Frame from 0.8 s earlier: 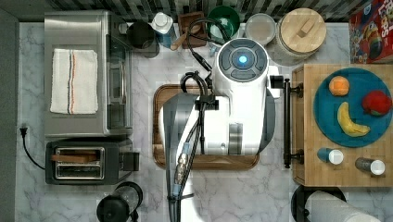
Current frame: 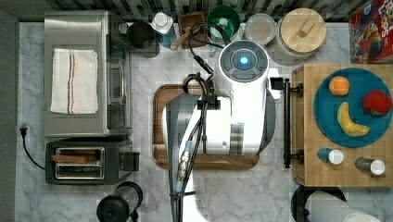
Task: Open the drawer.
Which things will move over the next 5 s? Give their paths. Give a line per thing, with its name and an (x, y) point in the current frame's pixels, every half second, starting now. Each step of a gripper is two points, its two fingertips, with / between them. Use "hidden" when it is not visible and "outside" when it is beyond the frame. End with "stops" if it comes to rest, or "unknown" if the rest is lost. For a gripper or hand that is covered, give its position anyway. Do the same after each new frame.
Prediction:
wooden drawer with black handle: (340, 124) (340, 124) (340, 124) (340, 124) (340, 124) (340, 124) (340, 124) (340, 124) (340, 124) (334, 124) (321, 124)
robot gripper: (222, 89)/(245, 89) (236, 98)/(259, 95) (256, 104)/(278, 97) (261, 110)/(281, 99) (266, 116)/(284, 103) (272, 123)/(290, 110) (278, 127)/(295, 114) (281, 126)/(296, 116) (284, 123)/(291, 119) (278, 122)/(285, 118) (265, 121)/(272, 117)

